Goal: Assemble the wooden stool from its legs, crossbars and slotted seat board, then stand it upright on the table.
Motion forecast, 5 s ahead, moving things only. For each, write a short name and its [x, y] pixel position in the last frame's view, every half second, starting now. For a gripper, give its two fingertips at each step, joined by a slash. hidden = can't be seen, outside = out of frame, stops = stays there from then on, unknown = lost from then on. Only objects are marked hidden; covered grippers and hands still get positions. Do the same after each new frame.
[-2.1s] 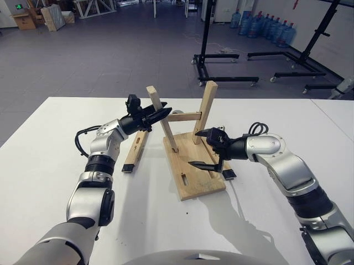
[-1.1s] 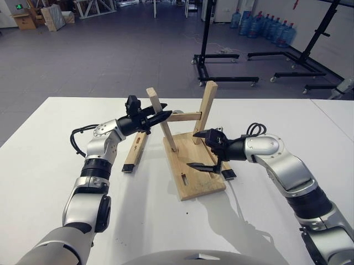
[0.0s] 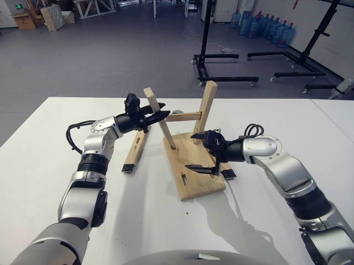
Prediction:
slotted wooden seat board: [193, 165] [194, 165] [195, 163] [196, 161] [198, 161] [199, 160] [200, 161] [201, 163] [204, 164] [206, 165] [209, 166]
wooden stool leg: [160, 118] [161, 120] [161, 119] [161, 119] [162, 118] [165, 118] [166, 118] [169, 121] [172, 122] [176, 123] [179, 125]
wooden leg marked 2: [205, 113] [205, 113] [203, 111] [201, 109] [202, 108] [204, 109] [205, 109] [207, 111] [211, 112] [215, 114] [218, 115]
short wooden crossbar: [183, 117] [183, 117] [182, 116] [182, 116] [183, 115] [184, 116] [186, 116] [188, 119] [191, 121] [194, 122] [197, 124]
wooden leg marked 4: [218, 155] [218, 155] [219, 154] [220, 152] [221, 152] [222, 151] [222, 152] [223, 152] [224, 153] stops
left gripper: [165, 104]/[170, 112] [168, 108]/[172, 116] [166, 106]/[171, 113] [164, 104]/[169, 110] [166, 103]/[171, 108] [170, 105]/[175, 110] [171, 105]/[176, 110] [174, 108]/[179, 114] [178, 110]/[183, 116] [181, 112]/[187, 118] [185, 113]/[190, 120]
right gripper: [184, 166]/[190, 137] [184, 166]/[190, 137] [183, 166]/[189, 137] [182, 167]/[188, 138] [183, 163]/[189, 134] [185, 143]/[194, 113] [180, 73]/[199, 39] [182, 105]/[193, 79] [185, 107]/[198, 82] [189, 109]/[203, 84] [192, 111]/[209, 86]

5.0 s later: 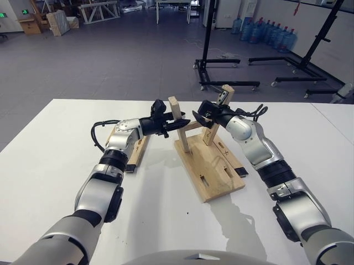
short wooden crossbar: [113, 135] [112, 134] [112, 133] [111, 133] [111, 133] [111, 133] [121, 88] [156, 47] [180, 57] [180, 56] [183, 56]
left gripper: [185, 113]/[190, 120] [143, 114]/[159, 122] [105, 117]/[130, 124] [92, 130]/[116, 131] [98, 138]/[117, 139] [103, 138]/[114, 139] [112, 97]/[121, 99] [140, 60]/[151, 66] [164, 67]/[174, 75] stops
right gripper: [192, 111]/[209, 86] [188, 99]/[208, 74] [188, 80]/[215, 57] [204, 38]/[242, 22] [204, 32]/[242, 17] [199, 37]/[235, 25] [194, 49]/[214, 44] [193, 29]/[193, 46] [186, 7]/[184, 39] [183, 15]/[182, 32] [180, 32]/[183, 40]

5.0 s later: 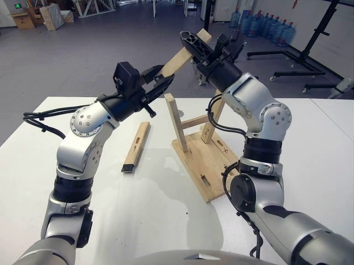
short wooden crossbar: [183, 56] [205, 67] [278, 88] [240, 123] [232, 125] [232, 125] [232, 128] [232, 128] [228, 130] stops
left gripper: [165, 65]/[175, 75] [144, 68]/[158, 76] [65, 75]/[86, 67] [87, 86]/[107, 80] [94, 88]/[115, 84] [97, 89]/[117, 85] [100, 90]/[120, 87] [102, 91]/[124, 88] stops
right gripper: [180, 32]/[183, 40] [202, 45]/[205, 52] [275, 69]/[279, 73] [236, 109]/[240, 112] [229, 113]/[233, 115] [229, 112]/[233, 115] [229, 115]/[233, 117] [227, 115]/[231, 117] [223, 119]/[227, 118] [229, 106]/[235, 106] [242, 82]/[252, 85]

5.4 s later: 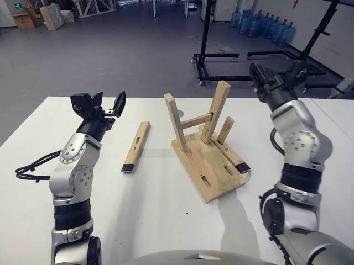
slotted wooden seat board: [207, 166] [208, 166] [208, 166] [208, 166] [208, 166] [208, 166] [207, 166] [207, 167] [201, 172] [202, 172] [198, 170]
wooden stool leg: [176, 123] [176, 123] [177, 123] [177, 123] [177, 123] [176, 123] [175, 123] [175, 124] [166, 131] [167, 130] [165, 125]
wooden leg marked 2: [216, 112] [216, 112] [217, 112] [217, 112] [217, 112] [216, 112] [215, 113] [215, 114] [204, 118] [206, 116] [206, 115]
short wooden crossbar: [196, 121] [197, 121] [197, 121] [197, 121] [197, 121] [196, 121] [195, 121] [195, 123] [186, 128] [187, 127] [185, 124]
short wooden crossbar: [225, 131] [225, 131] [225, 132] [226, 131] [226, 131] [225, 132] [225, 131] [226, 132] [218, 136] [274, 123] [257, 98]
wooden leg marked 4: [225, 149] [225, 149] [225, 149] [225, 149] [225, 149] [225, 149] [223, 149] [223, 150] [217, 153] [263, 139] [243, 118]
left gripper: [102, 92]/[124, 91] [104, 93]/[126, 92] [106, 93]/[127, 92] [107, 94]/[129, 93] [106, 97]/[128, 96] [109, 107]/[134, 107] [114, 113]/[140, 114] [114, 113]/[140, 114] [113, 112]/[140, 112] [122, 94]/[146, 103] [139, 99]/[161, 106]
right gripper: [252, 63]/[265, 68] [248, 75]/[263, 75] [244, 86]/[260, 82] [243, 100]/[259, 95] [252, 103]/[274, 94] [239, 135]/[257, 120] [226, 159]/[237, 143] [227, 160]/[236, 151] [222, 163]/[230, 156] [264, 151]/[275, 148] [245, 129]/[255, 128]

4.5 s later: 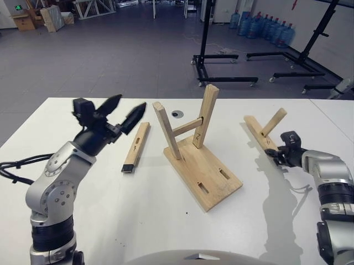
slotted wooden seat board: [202, 172] [198, 170] [192, 168] [188, 166] [188, 166] [188, 166] [188, 166] [188, 166] [188, 166] [186, 166] [181, 167]
wooden stool leg: [167, 130] [165, 125] [162, 121] [159, 118] stops
short wooden crossbar: [187, 127] [185, 124] [182, 121] [179, 120] stops
short wooden crossbar: [274, 123] [257, 98] [251, 81] [259, 57] [240, 39] [200, 63] [197, 67] [190, 79] [183, 102] [178, 118] [180, 122]
wooden leg marked 4: [263, 139] [243, 118] [233, 103] [224, 84] [189, 72] [159, 93] [159, 96] [161, 106] [156, 118] [151, 126] [151, 130]
left gripper: [122, 94]/[146, 103] [139, 99]/[161, 106] [146, 90]/[167, 96] [134, 73]/[150, 79] [136, 73]/[138, 71] [162, 76]/[155, 60] [162, 81]/[157, 67] [158, 85]/[156, 78] [155, 98]/[160, 98] [154, 108]/[163, 113] [155, 111]/[163, 117]
right gripper: [264, 151]/[275, 148] [245, 129]/[255, 128] [236, 114]/[246, 113] [240, 107]/[248, 106] [224, 109]/[231, 106] [192, 123]/[198, 117] [190, 125]/[196, 119] [191, 124]/[190, 119] [209, 149]/[215, 134] [217, 171]/[228, 149] [205, 178]/[214, 155]

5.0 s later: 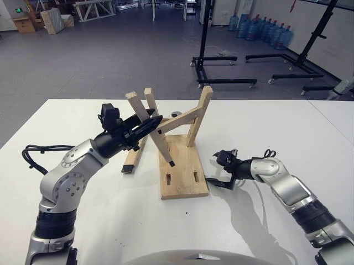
wooden stool leg: [157, 119] [157, 118] [156, 119] [153, 119] [152, 120] [151, 119] stops
short wooden crossbar: [179, 120] [190, 145] [194, 155] [196, 159] [194, 163] [186, 164] [180, 165] stops
wooden leg marked 4: [150, 129] [161, 145] [165, 154] [167, 160] [164, 164] [155, 164] [148, 164] stops
wooden leg marked 3: [136, 147] [136, 147] [136, 147] [136, 147] [137, 147] [136, 147] [136, 147] [136, 147] [135, 147] [130, 146] [100, 23]
left gripper: [154, 109]/[163, 116] [170, 129]/[176, 139] [171, 142]/[176, 158] [166, 153]/[172, 176] [155, 158]/[164, 183] [131, 152]/[145, 172] [117, 147]/[134, 161] [123, 149]/[137, 156] [124, 156]/[138, 160] [121, 155]/[132, 157] [98, 51]/[107, 47]
right gripper: [205, 179]/[213, 155] [216, 168]/[228, 149] [216, 166]/[229, 148] [213, 168]/[226, 149] [209, 172]/[221, 152] [203, 181]/[213, 159] [202, 183]/[212, 161] [208, 173]/[221, 155] [207, 173]/[220, 155] [207, 173]/[220, 155] [235, 75]/[243, 72]

